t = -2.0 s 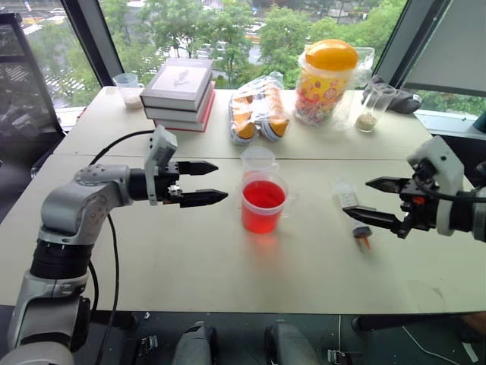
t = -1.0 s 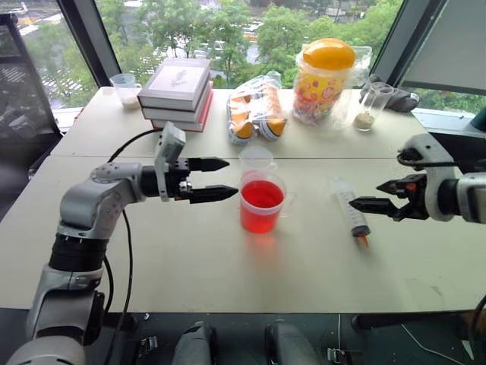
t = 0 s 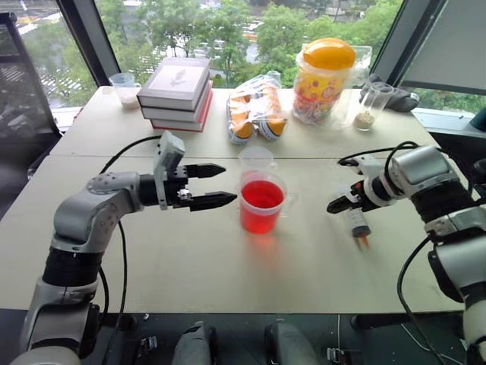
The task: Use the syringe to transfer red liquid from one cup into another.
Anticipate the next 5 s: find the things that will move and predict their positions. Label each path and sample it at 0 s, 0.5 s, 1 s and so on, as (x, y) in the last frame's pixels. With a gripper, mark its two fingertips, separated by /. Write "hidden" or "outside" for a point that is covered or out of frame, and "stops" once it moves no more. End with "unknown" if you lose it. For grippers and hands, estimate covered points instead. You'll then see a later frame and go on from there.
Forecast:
large clear plastic syringe: (352, 212) (353, 205) (318, 107) (278, 147) (271, 163) (270, 166) (270, 166) (271, 160) (272, 158) stops
left gripper: (226, 170)/(238, 196) (226, 160)/(238, 187) (231, 154)/(239, 181) (240, 145)/(246, 175) (258, 135)/(264, 166) (277, 129)/(284, 158) (281, 135)/(286, 139) (283, 121)/(289, 127) (284, 118)/(289, 124) (285, 115)/(290, 121) (288, 111)/(289, 121)
right gripper: (340, 200)/(327, 211) (348, 191)/(336, 200) (326, 99)/(301, 106) (289, 141)/(261, 146) (281, 156)/(256, 163) (279, 160)/(256, 169) (279, 160)/(254, 168) (281, 155)/(256, 162) stops

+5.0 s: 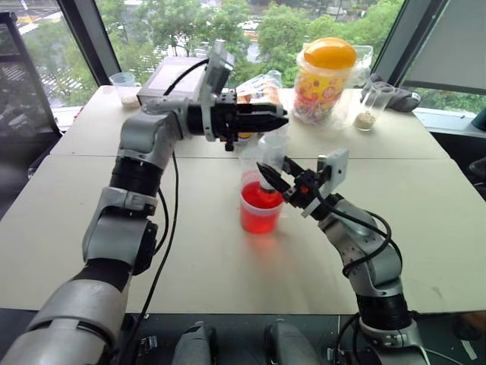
large clear plastic syringe: (273, 155) (272, 148) (279, 78) (262, 109) (261, 119) (261, 120) (261, 121) (261, 122) (254, 123) (263, 108) (280, 84)
left gripper: (288, 111)/(289, 121) (268, 99)/(275, 129) (231, 99)/(242, 125) (228, 87)/(242, 113) (259, 71)/(273, 97) (263, 78)/(274, 96) (267, 82)/(273, 89) (265, 81)/(270, 86) (257, 86)/(261, 90) (243, 94)/(251, 103) (225, 105)/(236, 123)
right gripper: (282, 156)/(257, 162) (282, 148)/(255, 154) (288, 81)/(257, 87) (270, 108)/(248, 113) (269, 115)/(247, 121) (269, 117)/(246, 123) (268, 120)/(246, 126) (269, 119)/(246, 125) (262, 115)/(240, 122) (271, 101)/(248, 107) (289, 78)/(265, 82)

